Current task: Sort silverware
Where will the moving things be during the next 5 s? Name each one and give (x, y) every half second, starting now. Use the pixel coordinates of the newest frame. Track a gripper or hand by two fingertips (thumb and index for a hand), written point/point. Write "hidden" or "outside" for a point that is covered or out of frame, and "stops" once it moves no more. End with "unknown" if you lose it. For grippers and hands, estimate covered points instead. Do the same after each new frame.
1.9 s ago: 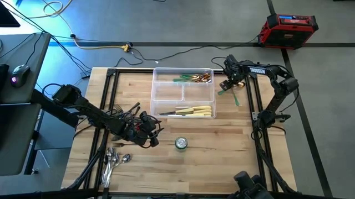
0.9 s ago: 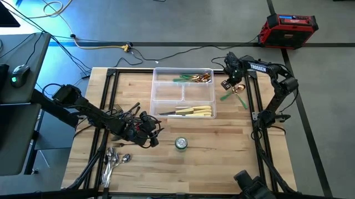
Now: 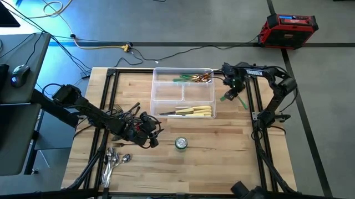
gold spoon with green handle: (240, 98) (236, 104) (231, 120) (227, 133) stops
gold spoon with green handle: (233, 93) (234, 96) (237, 97) stops
clear plastic cutlery tray: (183, 93) (183, 93) (180, 97) (178, 101) (178, 102) (178, 102) (178, 100) (177, 93) stops
robot's right gripper: (235, 97)/(238, 94) (236, 106)/(237, 105) (234, 125)/(234, 125) (230, 135)/(231, 133) (226, 127)/(228, 123) (199, 125)/(199, 121) (200, 114)/(201, 109) (203, 100)/(205, 96) (212, 109)/(212, 104) (224, 134)/(223, 129) (233, 144)/(235, 139)

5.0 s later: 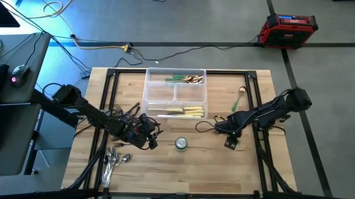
gold spoon with green handle: (227, 134) (199, 143) (192, 144) (192, 144) (193, 144) (191, 125) (189, 101) (186, 76) stops
robot's left gripper: (161, 125)/(163, 131) (161, 126)/(163, 131) (161, 126)/(163, 131) (161, 126)/(163, 132) (160, 128)/(163, 133) (160, 127)/(163, 133) (160, 122)/(163, 128) (161, 113)/(163, 118) (162, 115)/(165, 120) stops
robot's right gripper: (233, 144)/(235, 139) (211, 149)/(211, 144) (199, 142)/(200, 137) (192, 147)/(195, 142) (201, 143)/(201, 143) (213, 123)/(213, 123) (193, 83)/(193, 83) (188, 77)/(188, 77) (191, 81)/(191, 80) (199, 83)/(199, 79) (222, 97)/(224, 93)

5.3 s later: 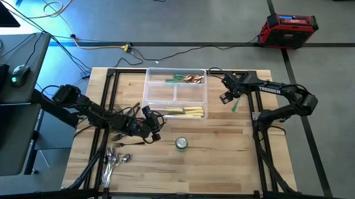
gold spoon with green handle: (239, 99) (239, 99) (241, 102) (230, 121) (223, 131) (218, 137) (218, 137) (218, 137) (209, 138) (202, 138) (201, 133)
robot's right gripper: (229, 97)/(233, 95) (236, 97)/(241, 95) (238, 98)/(239, 98) (223, 115)/(224, 115) (219, 126)/(220, 126) (214, 132)/(215, 127) (219, 132)/(216, 128) (218, 130)/(214, 128) (212, 138)/(212, 138) (210, 137)/(210, 137) (210, 143)/(209, 138)

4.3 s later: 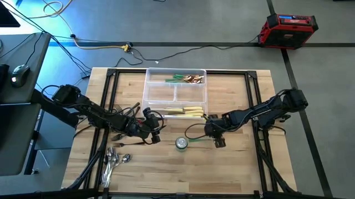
gold spoon with green handle: (202, 140) (201, 135) (200, 130) (190, 101) (185, 79) (185, 78) (183, 80) stops
hand on the right: outside outside outside outside (210, 193)/(209, 185) (212, 195)/(212, 187) (215, 197)/(217, 191) outside outside outside outside
robot's left gripper: (164, 120)/(166, 125) (164, 120)/(166, 125) (164, 120)/(166, 125) (164, 120)/(166, 125) (164, 118)/(166, 124) (164, 118)/(166, 123) (164, 117)/(166, 123) (163, 117)/(165, 122) (143, 124)/(144, 129) (125, 131)/(126, 135) (122, 130)/(124, 134)
robot's right gripper: (209, 135)/(209, 135) (209, 142)/(209, 137) (209, 138)/(209, 138) (195, 104)/(195, 104) (188, 78)/(188, 78) (189, 78)/(189, 78) (197, 80)/(197, 77) (193, 99)/(193, 95) (194, 137)/(193, 133) (194, 141)/(194, 137) (196, 148)/(195, 144)

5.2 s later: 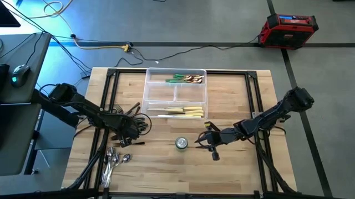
dark metal fork: (129, 130) (129, 130) (129, 130) (129, 129) (134, 120) (155, 89) (167, 77) (168, 79) stops
hand on the left: outside outside outside outside outside (139, 198)/(136, 190) (142, 194)/(140, 184) (141, 191)/(140, 177) outside outside outside
robot's left gripper: (122, 131)/(124, 134) (124, 130)/(125, 133) (123, 131)/(123, 135) (126, 134)/(126, 134) (130, 125)/(130, 125) (150, 87)/(150, 87) (162, 74)/(162, 74) (161, 77)/(161, 78) (152, 76)/(153, 79) (141, 112)/(142, 115) (128, 142)/(128, 145)
robot's right gripper: (196, 147)/(195, 143) (196, 147)/(195, 143) (196, 147)/(195, 143) (196, 147)/(195, 143) (196, 147)/(195, 143) (195, 143)/(194, 139) (193, 132)/(192, 128) (192, 127)/(192, 123) (194, 132)/(193, 128) (195, 139)/(195, 135) (197, 150)/(195, 146)

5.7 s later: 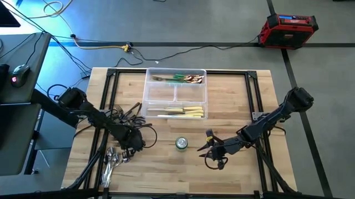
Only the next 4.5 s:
dark metal fork: (129, 144) (141, 110) (154, 75) (166, 77) stops
dark metal fork: (125, 136) (125, 136) (125, 136) (125, 136) (125, 136) (125, 136) (125, 136) (125, 136) (127, 134) (130, 129)
robot's left gripper: (126, 144)/(126, 144) (147, 116)/(147, 116) (152, 76)/(152, 76) (159, 76)/(159, 76) (160, 76)/(160, 77) (145, 86)/(145, 88) (129, 131)/(130, 133) (122, 136)/(123, 140) (121, 133)/(122, 137) (127, 134)/(127, 134)
robot's right gripper: (199, 155)/(198, 151) (198, 148)/(197, 144) (195, 134)/(194, 130) (193, 128)/(193, 124) (196, 129)/(196, 125) stops

